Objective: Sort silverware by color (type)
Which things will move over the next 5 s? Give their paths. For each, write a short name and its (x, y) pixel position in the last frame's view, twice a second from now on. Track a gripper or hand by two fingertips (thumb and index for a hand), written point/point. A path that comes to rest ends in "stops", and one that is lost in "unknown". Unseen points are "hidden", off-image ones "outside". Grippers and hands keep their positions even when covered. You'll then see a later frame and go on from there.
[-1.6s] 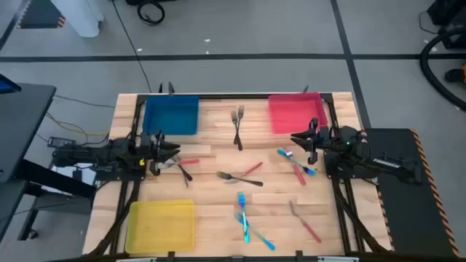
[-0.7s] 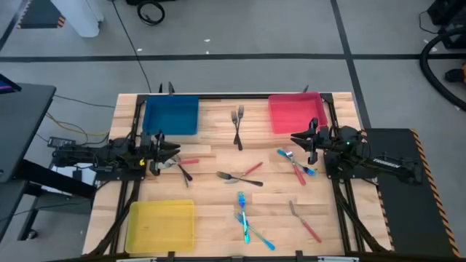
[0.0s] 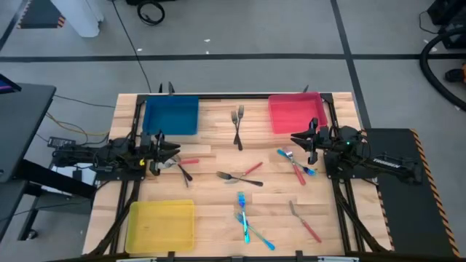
human hand: outside outside outside outside outside (415, 106)/(413, 112) (330, 46)/(329, 52) (254, 16)/(256, 22) outside outside outside

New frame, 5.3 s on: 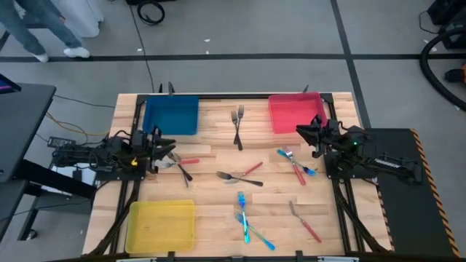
robot's left gripper: (176, 140)/(175, 145) (165, 129)/(166, 134) (167, 129)/(167, 134) (173, 133)/(173, 137) (172, 122)/(173, 125) (179, 128)/(182, 134) (189, 147)/(191, 154) (193, 159)/(194, 167) (189, 159)/(190, 167) stops

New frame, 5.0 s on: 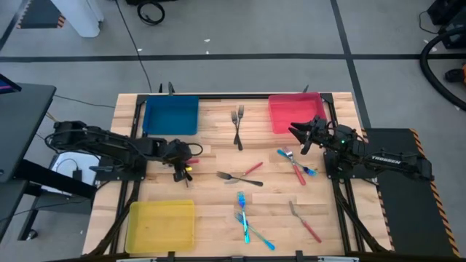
pink-handled fork: (178, 163) (180, 159) (181, 155) (177, 119) (170, 113) (173, 117) (176, 122) (176, 123) hidden (176, 124) (176, 124)
robot's left gripper: (188, 161)/(190, 166) (189, 162)/(189, 164) (190, 152)/(191, 155) (185, 113)/(186, 116) (179, 109)/(180, 111) (182, 117)/(184, 120) (184, 116)/(186, 120) (190, 116)/(192, 121) (211, 130)/(212, 136) (214, 146)/(214, 153) (214, 147)/(214, 153)
robot's right gripper: (289, 128)/(291, 124) (290, 126)/(292, 121) (289, 127)/(291, 122) (288, 131)/(289, 126) (285, 135)/(286, 132) (284, 136)/(285, 132) (284, 135)/(285, 131) (286, 133)/(286, 129) (284, 133)/(284, 129) (270, 134)/(271, 130) (246, 131)/(248, 127)

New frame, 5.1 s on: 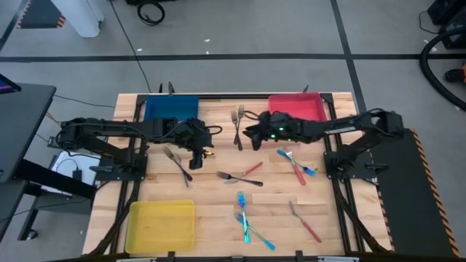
robot's right gripper: (242, 132)/(245, 129) (232, 135)/(235, 132) (237, 133)/(241, 131) (237, 132)/(241, 130) (236, 134)/(240, 131) (235, 130)/(239, 127) (230, 130)/(234, 127) (239, 134)/(243, 131) (235, 134)/(239, 131) (241, 135)/(242, 134) (241, 135)/(241, 135)

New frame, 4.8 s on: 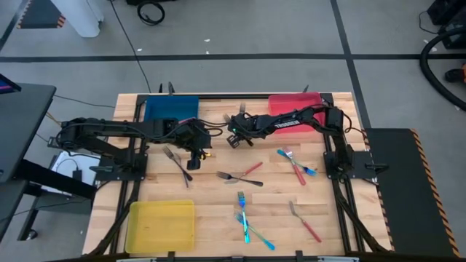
black fork: (238, 130) (240, 135) (241, 136) (241, 136) (241, 136) (241, 136) (242, 136) (243, 134) (258, 124) (287, 113) (299, 118)
robot's right gripper: (241, 135)/(242, 135) (243, 135)/(243, 135) (237, 140)/(237, 139) (235, 136)/(238, 132) (235, 135)/(238, 131) (236, 138)/(239, 134) (237, 137)/(238, 136) (235, 137)/(235, 136) (249, 119)/(249, 118) (285, 106)/(285, 106) (292, 115)/(292, 114)

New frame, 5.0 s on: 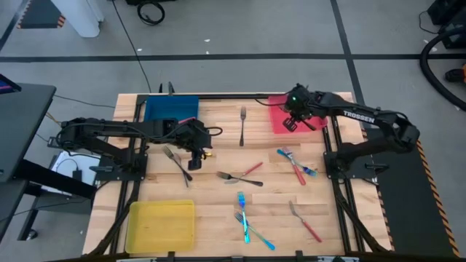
robot's left gripper: (212, 148)/(212, 155) (213, 148)/(213, 154) (213, 148)/(213, 154) (220, 146)/(220, 153) (233, 162)/(231, 170) (239, 181)/(235, 189) (240, 199)/(234, 205) (246, 206)/(239, 211) (248, 201)/(241, 206) stops
robot's right gripper: (292, 115)/(292, 114) (290, 110)/(290, 110) (291, 114)/(292, 112) (288, 109)/(290, 107) (286, 113)/(288, 110) (283, 118)/(285, 115) (281, 118)/(284, 116) (281, 118)/(283, 115) (279, 119)/(281, 117) stops

